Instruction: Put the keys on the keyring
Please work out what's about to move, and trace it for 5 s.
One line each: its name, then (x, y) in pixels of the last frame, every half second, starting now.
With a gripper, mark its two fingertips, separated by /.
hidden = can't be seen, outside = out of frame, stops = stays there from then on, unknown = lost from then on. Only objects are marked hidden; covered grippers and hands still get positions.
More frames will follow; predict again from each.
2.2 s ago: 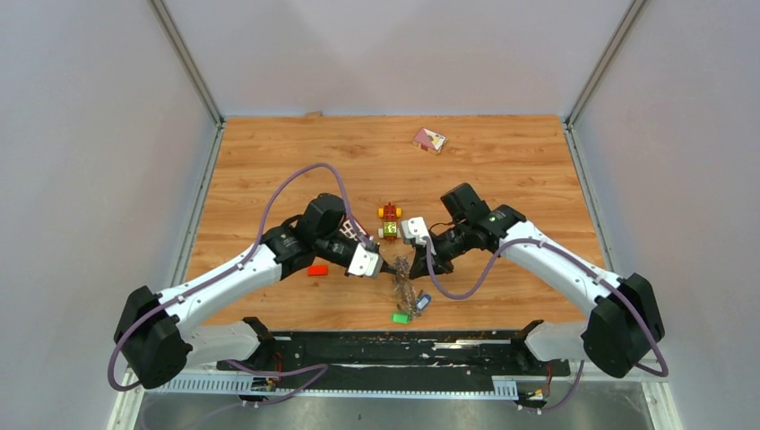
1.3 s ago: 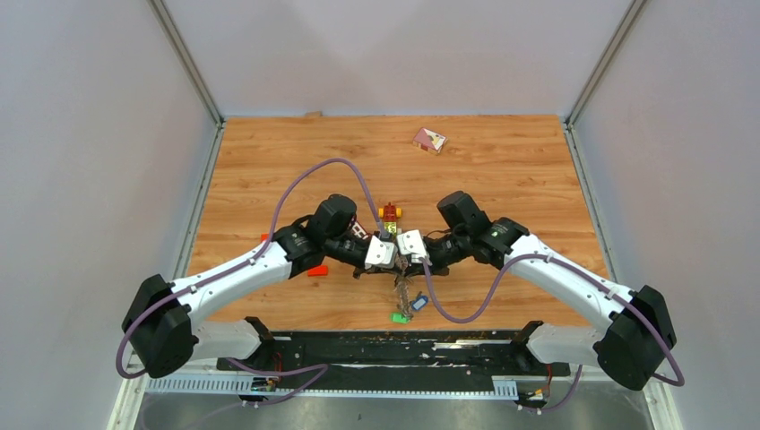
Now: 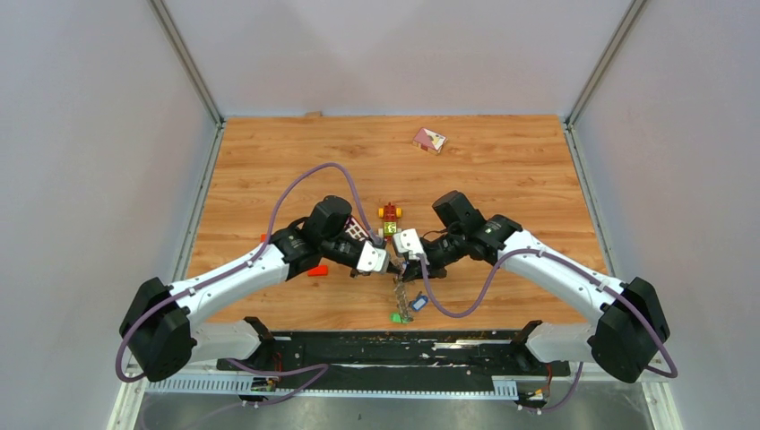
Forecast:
key with black tag: (389, 270) (389, 270) (389, 272) (389, 274) (389, 276) (390, 277) (391, 278) (391, 280) (391, 282) (390, 287) (389, 290)
robot's left gripper: (400, 273)/(400, 273) (400, 275)/(400, 275) (399, 278)/(399, 278) (398, 283)/(398, 283) (398, 282)/(398, 282) (398, 284)/(398, 284) (399, 284)/(399, 284) (398, 285)/(398, 285) (398, 285)/(398, 285) (392, 308)/(392, 308) (392, 289)/(392, 289)
robot's right gripper: (402, 281)/(402, 280) (402, 281)/(401, 280) (402, 281)/(402, 280) (403, 284)/(403, 283) (403, 283)/(402, 282) (402, 285)/(402, 284) (403, 284)/(403, 284) (403, 285)/(403, 285) (403, 284)/(403, 284) (401, 264)/(400, 264) (405, 267)/(404, 266)

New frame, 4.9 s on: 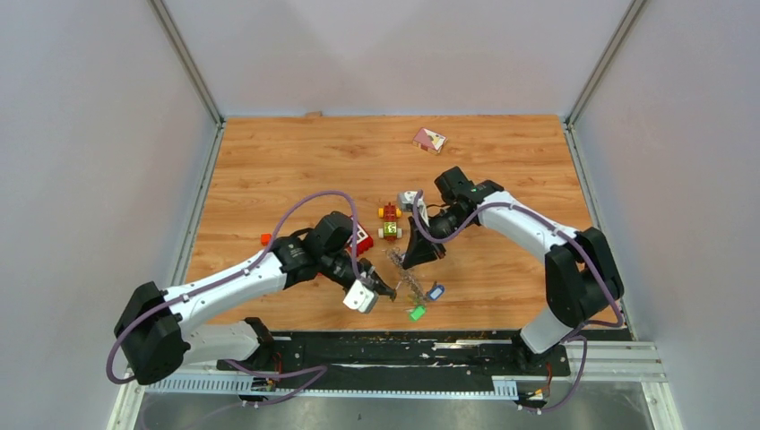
key with black tag: (389, 293) (389, 272) stops
robot's left gripper: (392, 293)/(392, 293) (398, 277)/(398, 277) (399, 279)/(399, 279) (399, 279)/(399, 279) (398, 281)/(398, 281) (398, 281)/(398, 281) (395, 288)/(395, 288) (395, 280)/(395, 280) stops
robot's right gripper: (403, 266)/(403, 265) (405, 280)/(405, 279) (402, 282)/(401, 281) (401, 282)/(401, 281) (403, 281)/(402, 280) (402, 280)/(402, 279) (401, 275)/(401, 274) (403, 279)/(403, 279) stops

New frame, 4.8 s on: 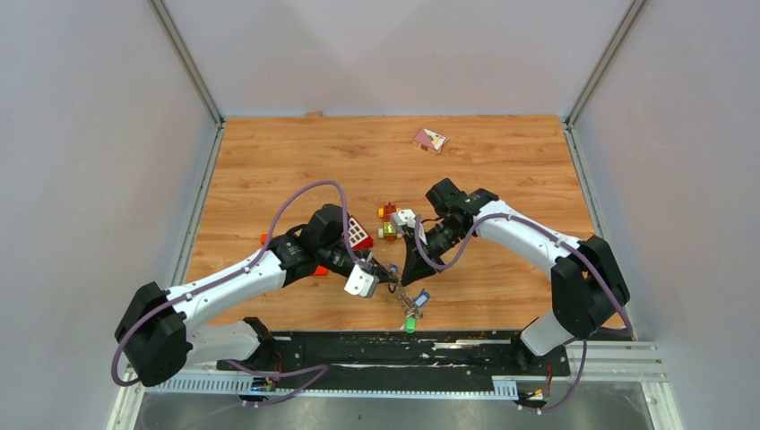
large metal keyring with tagged keys: (403, 292) (403, 293) (403, 293) (399, 285) (401, 283) (408, 283) (413, 283) (413, 283) (413, 283) (415, 280) (416, 277)
key with black tag: (388, 277) (389, 280) (389, 282) (391, 293) (384, 270) (381, 266) (378, 262) (375, 259) stops
robot's left gripper: (397, 282)/(397, 282) (396, 283)/(396, 283) (397, 284)/(397, 284) (396, 296)/(396, 296) (389, 275)/(389, 275) (386, 266)/(386, 266) (382, 263)/(382, 263) (377, 255)/(377, 255) stops
robot's right gripper: (402, 283)/(402, 282) (401, 283)/(401, 282) (402, 281)/(402, 281) (399, 273)/(399, 272) (411, 272)/(411, 271) (437, 271)/(437, 270) (443, 275)/(443, 261) (431, 269)/(430, 256) (428, 261)/(428, 256) (428, 257)/(428, 256) (428, 250)/(428, 245)

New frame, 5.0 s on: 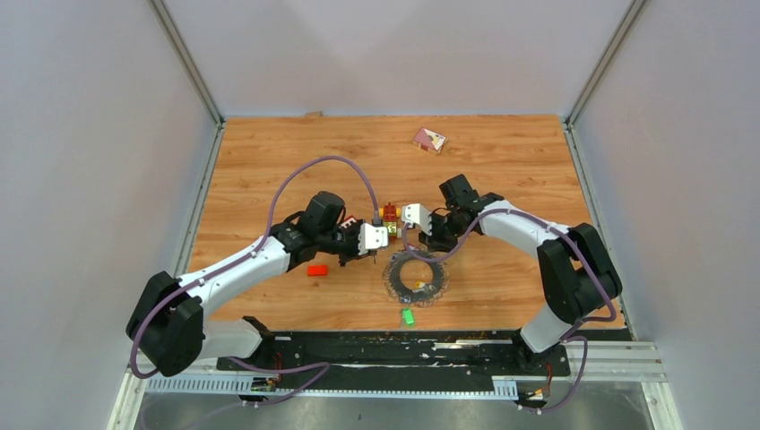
large metal keyring with tagged keys: (416, 277) (416, 277) (416, 277) (416, 275) (417, 276) (416, 278) (415, 278) (416, 271) (427, 269) stops
key with black tag: (374, 255) (374, 255) (374, 255) (371, 257) (358, 267) stops
robot's left gripper: (375, 253)/(375, 253) (375, 253)/(375, 253) (375, 253)/(375, 253) (374, 254)/(374, 254) (360, 266)/(360, 266) (361, 266)/(361, 268) (370, 245)/(370, 260) (397, 236)/(394, 249) (399, 245)/(397, 254) (381, 251)/(378, 265) (376, 252)/(373, 266)
robot's right gripper: (429, 250)/(429, 244) (434, 254)/(434, 246) (433, 256)/(432, 248) (430, 254)/(430, 251) (432, 254)/(432, 253) (434, 258)/(434, 257) (430, 255)/(430, 255) (416, 248)/(416, 247) (407, 234)/(406, 234) (433, 245)/(435, 233) (440, 251)/(443, 241)

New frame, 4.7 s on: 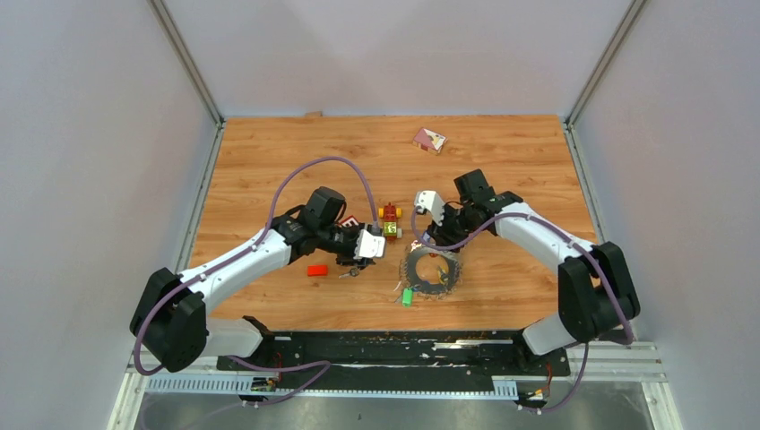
robot's left gripper: (377, 249)/(375, 263) (374, 254)/(372, 268) (370, 246)/(369, 261) (359, 230)/(362, 248) (356, 225)/(361, 242) stops
robot's right gripper: (437, 248)/(440, 237) (443, 249)/(446, 241) (456, 239)/(461, 229) (448, 225)/(457, 210) (438, 234)/(444, 225) (428, 262)/(428, 252) (427, 277)/(425, 268) (426, 279)/(424, 274) stops

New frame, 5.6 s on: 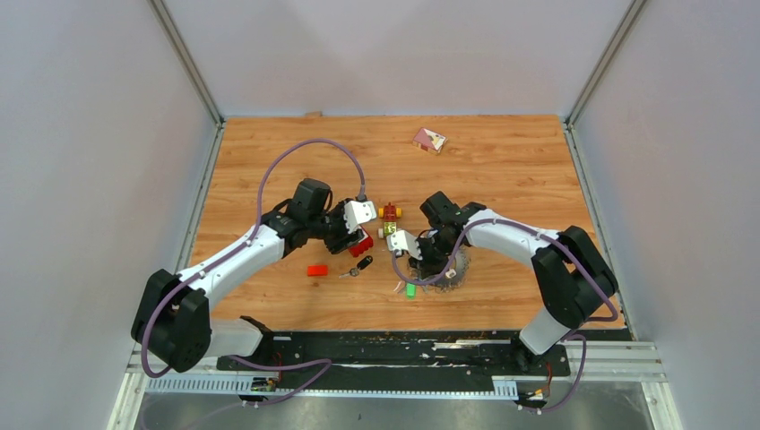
large metal keyring with tagged keys: (439, 263) (439, 263) (439, 263) (436, 264) (403, 262) stops
robot's left gripper: (352, 227)/(357, 243) (352, 227)/(357, 244) (352, 227)/(357, 244) (356, 227)/(360, 243) (386, 226)/(385, 237) (397, 236)/(396, 241) stops
robot's right gripper: (422, 277)/(421, 274) (423, 280)/(422, 278) (423, 280)/(423, 279) (421, 267)/(421, 266) (407, 243)/(407, 242) (401, 237)/(401, 236) stops

